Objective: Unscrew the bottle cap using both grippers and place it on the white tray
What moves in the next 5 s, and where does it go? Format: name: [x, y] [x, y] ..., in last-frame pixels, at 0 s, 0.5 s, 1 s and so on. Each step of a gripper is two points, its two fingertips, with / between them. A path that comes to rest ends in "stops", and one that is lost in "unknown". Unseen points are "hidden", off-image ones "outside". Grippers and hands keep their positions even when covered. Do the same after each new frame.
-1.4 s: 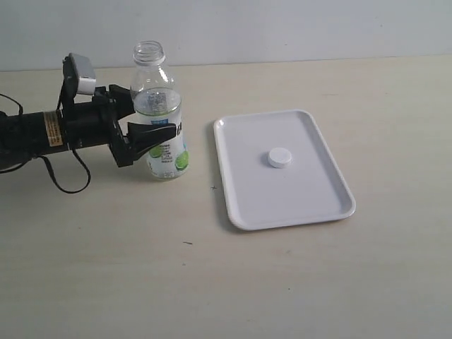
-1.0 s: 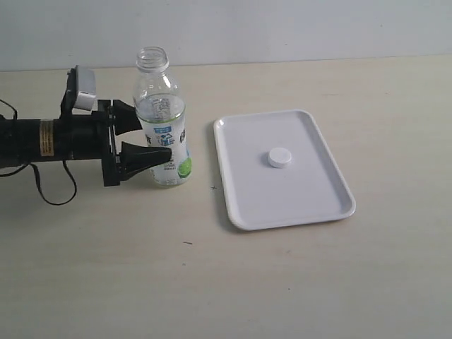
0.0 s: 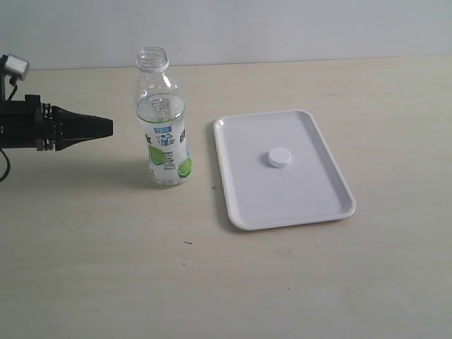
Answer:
robot's left gripper: [106, 124]/[116, 127] [101, 112]/[107, 91] [84, 63]/[84, 63] [68, 58]/[68, 58] [7, 85]/[8, 85] outside outside outside outside outside outside

